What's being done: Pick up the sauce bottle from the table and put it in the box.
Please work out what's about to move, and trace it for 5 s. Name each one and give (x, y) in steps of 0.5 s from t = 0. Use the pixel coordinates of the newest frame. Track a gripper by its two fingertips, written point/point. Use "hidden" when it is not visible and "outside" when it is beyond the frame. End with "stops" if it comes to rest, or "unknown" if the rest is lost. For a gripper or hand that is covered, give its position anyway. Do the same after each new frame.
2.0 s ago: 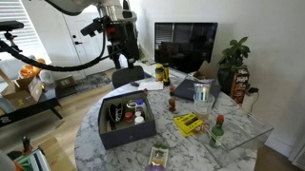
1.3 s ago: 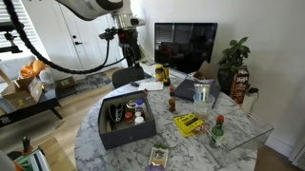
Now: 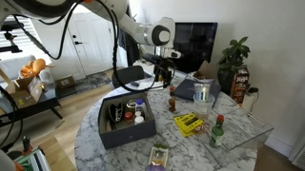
brown sauce bottle with red cap: (172, 100) (172, 100) (172, 100) (172, 100) (172, 100) (172, 100) (173, 99) (171, 95) (166, 85) (154, 90) (142, 94)
gripper: (165, 88)/(158, 83) (170, 87)/(162, 81) (176, 90)/(168, 84) (177, 94)/(169, 88) (173, 98)/(168, 93) (173, 96)/(168, 92) (175, 96)/(172, 93) (175, 88)/(172, 86) (168, 76)/(164, 74) (139, 85)/(135, 82) (134, 87)/(130, 84)

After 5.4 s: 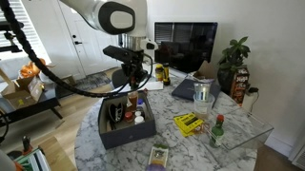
brown sauce bottle with red cap: (132, 98) (135, 99) (138, 99) (140, 101) (141, 102) (142, 103) (143, 105) (144, 107) (144, 108) (145, 110) (145, 113)
gripper: (136, 89)/(132, 87) (135, 90)/(130, 87) (139, 88)/(135, 86) (142, 93)/(138, 92) (143, 94)/(138, 92) (144, 94)/(140, 92) (145, 95)/(141, 94) (145, 98)/(141, 97) (145, 101)/(141, 99) (147, 103)/(142, 101) (148, 107)/(144, 105)

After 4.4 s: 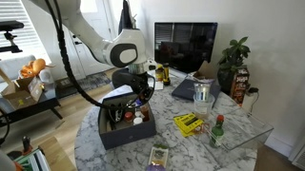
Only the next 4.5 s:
brown sauce bottle with red cap: (144, 110) (145, 112) (145, 114) (144, 114) stops
gripper: (146, 102)/(142, 101) (147, 106)/(143, 104) (147, 108)/(143, 107) (147, 109)/(143, 107) (146, 108)/(142, 106) (147, 107)/(143, 105) (147, 108)/(143, 106) (147, 109)/(143, 107) (148, 109)/(142, 106) (154, 102)/(142, 96)

